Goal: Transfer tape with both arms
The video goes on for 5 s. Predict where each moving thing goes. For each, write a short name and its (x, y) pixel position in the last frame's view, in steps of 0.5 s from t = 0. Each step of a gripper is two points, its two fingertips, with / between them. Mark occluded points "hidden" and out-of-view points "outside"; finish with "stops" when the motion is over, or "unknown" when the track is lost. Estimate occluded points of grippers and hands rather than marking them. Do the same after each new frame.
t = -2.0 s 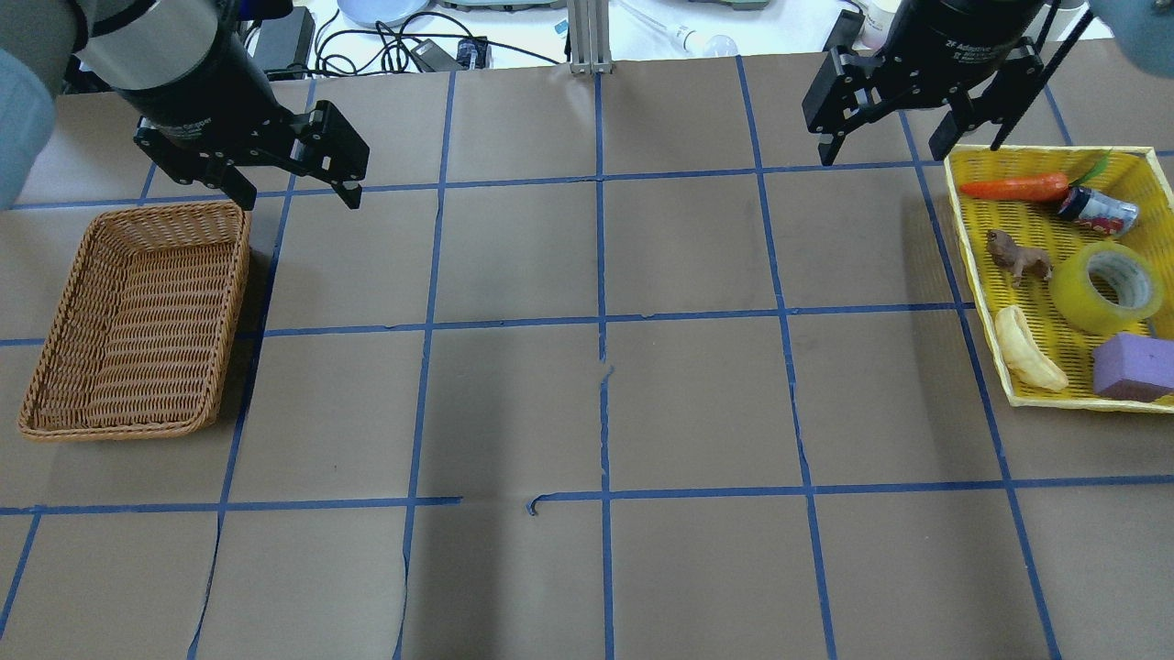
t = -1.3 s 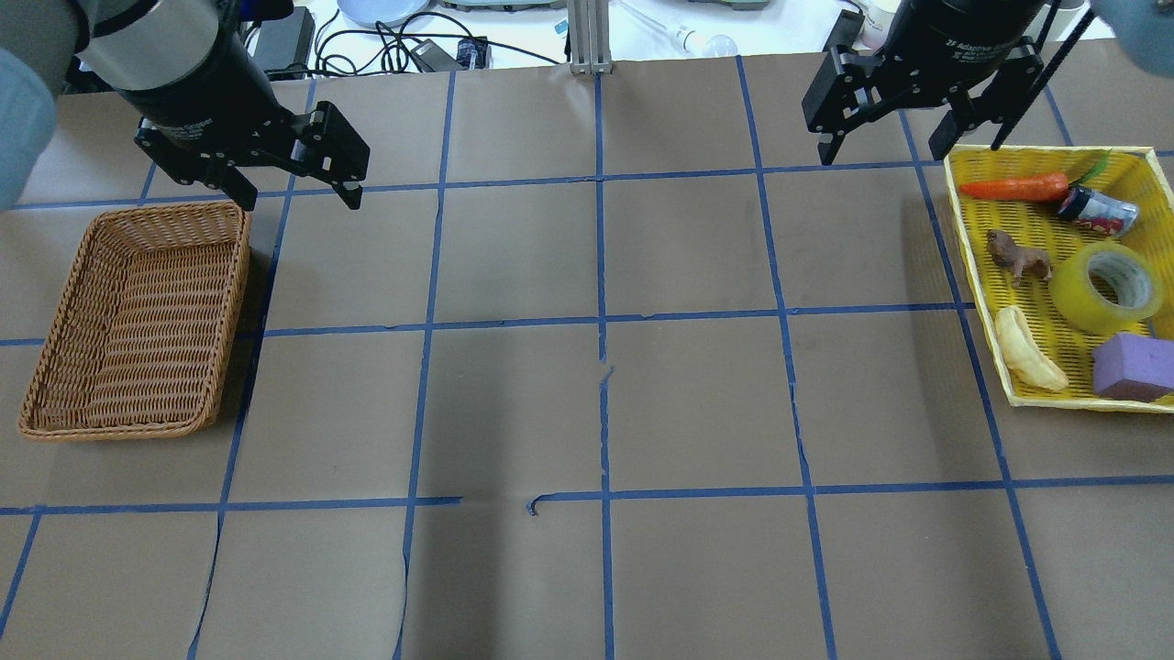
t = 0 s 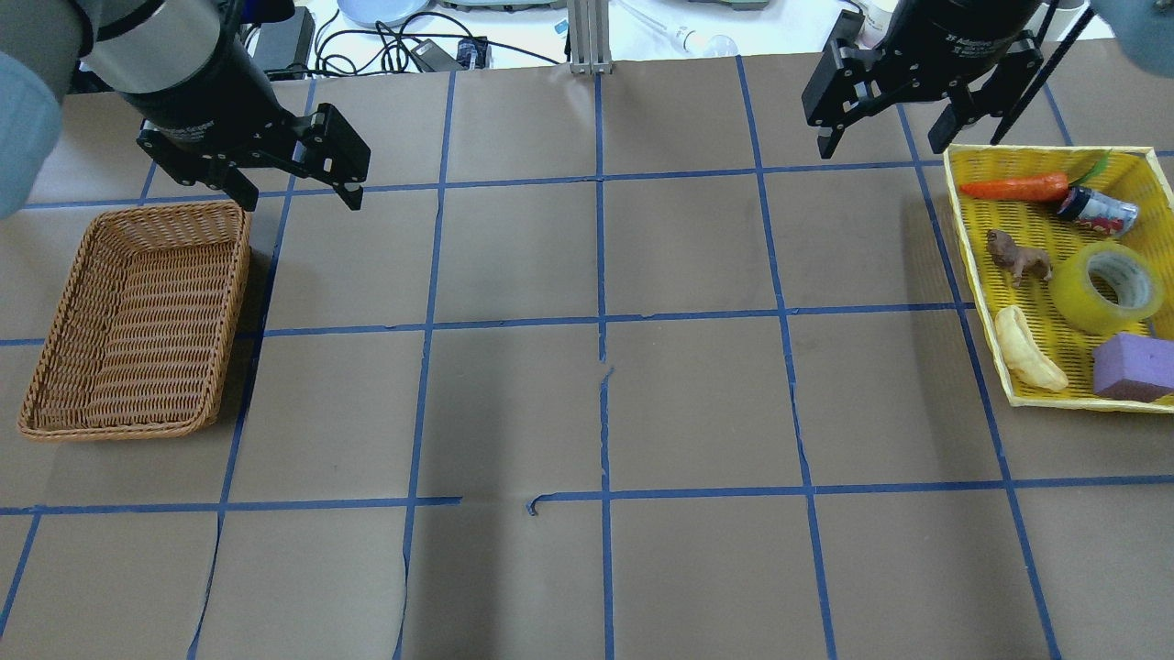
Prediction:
robot's right gripper: (827, 150)/(929, 146) (827, 151)/(929, 147) (832, 153)/(934, 148) (828, 154)/(930, 150) (831, 157)/(934, 152) (888, 150)/(991, 146) (1062, 178)/(1161, 186) (1110, 223)/outside (1068, 267)/(1127, 253) (1057, 295)/(1102, 281) (1068, 295)/(1081, 291)

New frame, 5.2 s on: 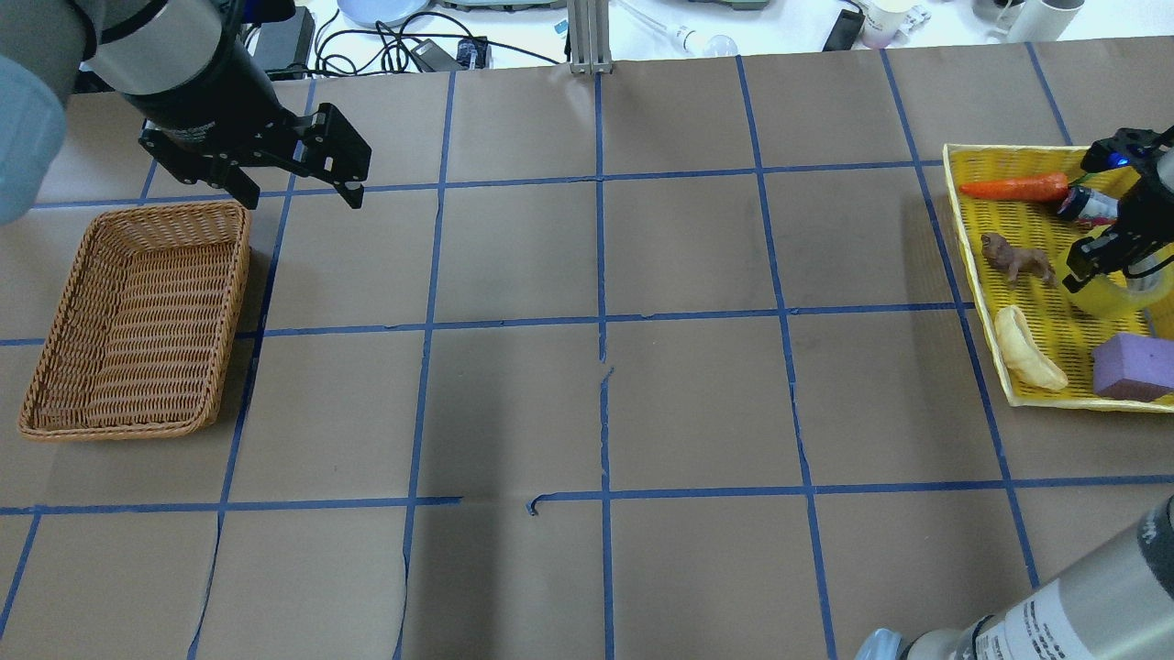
yellow tape roll: (1121, 275) (1047, 209) (898, 215) (739, 230) (628, 280) (599, 387) (617, 426) stops
robot's left gripper: (260, 201)/(355, 199) (259, 201)/(354, 199) (258, 201)/(354, 199) (258, 201)/(353, 198) (257, 201)/(353, 198) (257, 201)/(352, 199) (259, 204)/(354, 201) (259, 204)/(354, 201) (255, 201)/(350, 199) (351, 229)/(438, 224) (508, 327)/(588, 319)
robot's right gripper: (1073, 284)/(1086, 280) (1001, 214)/(1016, 210) (809, 205)/(826, 205) (658, 202)/(673, 206) (575, 270)/(589, 273) (555, 381)/(571, 383) (578, 425)/(594, 427) (560, 395)/(603, 400) (620, 292)/(703, 298) (781, 166)/(882, 167) (812, 134)/(919, 134)

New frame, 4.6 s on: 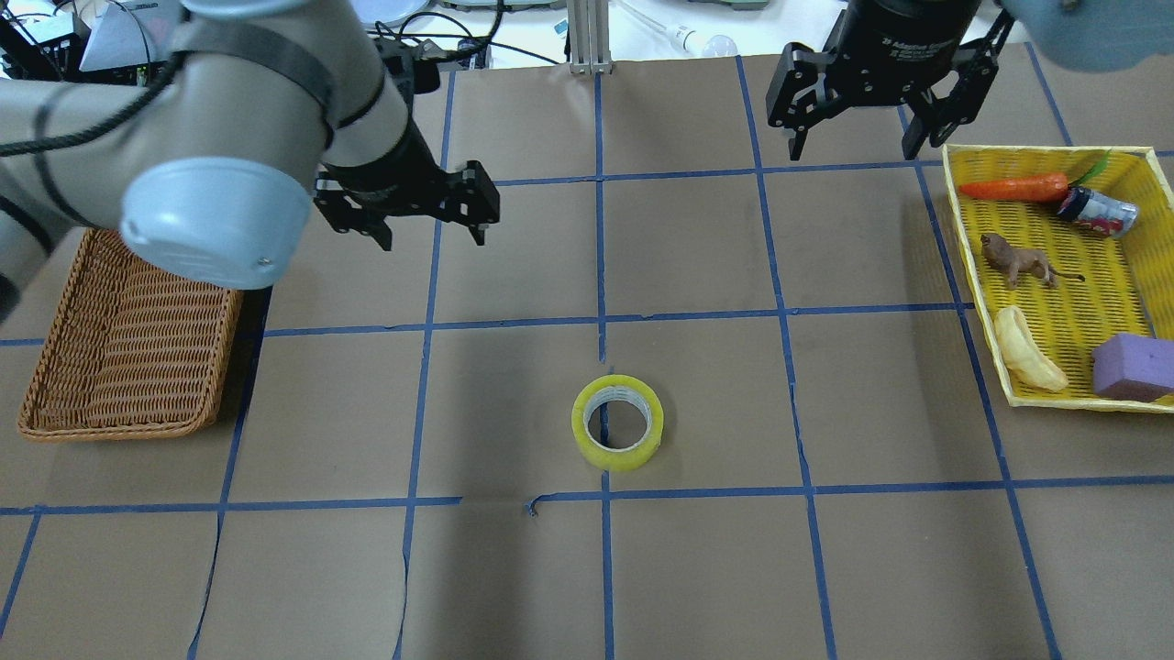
yellow tape roll: (618, 422) (618, 422) (618, 422) (618, 422) (618, 422) (588, 399) (531, 357) (381, 302) (206, 279) (148, 279) (155, 285)
robot's left gripper: (393, 243)/(477, 236) (526, 351)/(604, 345) (528, 397)/(599, 400) (525, 411)/(592, 409) (533, 413)/(596, 410) (560, 413)/(585, 411) (527, 372)/(544, 372) (348, 302)/(365, 302) (138, 275)/(154, 276) (103, 267)/(116, 270) (120, 279)/(133, 282)

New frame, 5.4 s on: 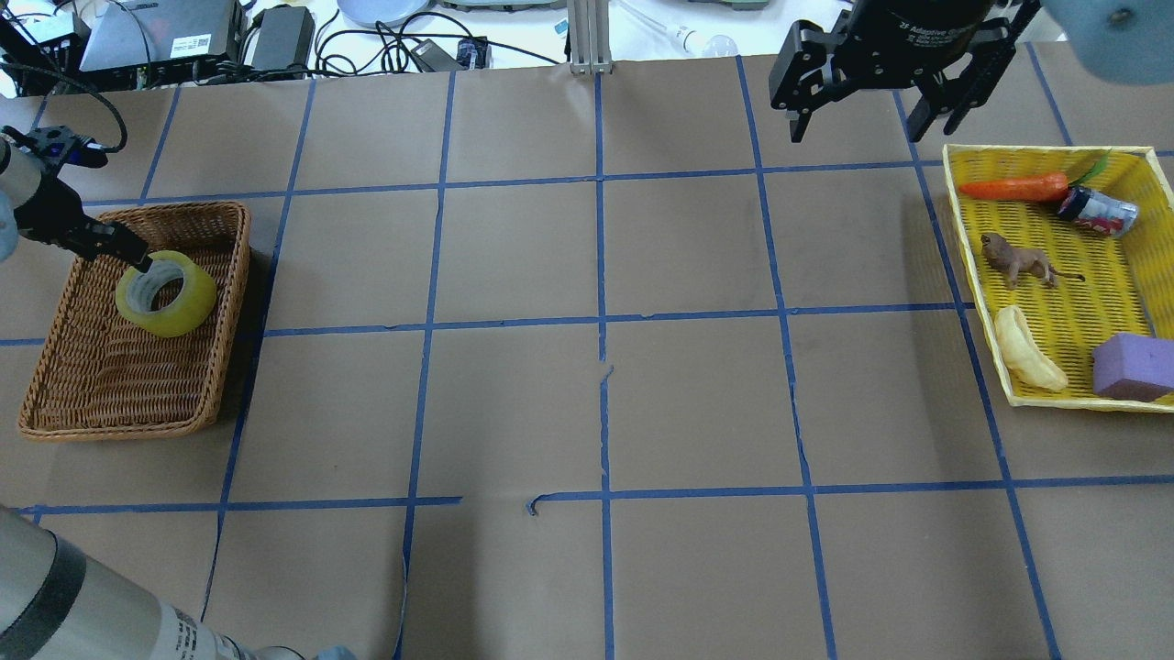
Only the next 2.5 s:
robot's left gripper: (100, 256)/(145, 265) (144, 181)/(211, 193) (268, 181)/(353, 180) (245, 174)/(347, 173) (230, 176)/(336, 172) (234, 191)/(339, 186)

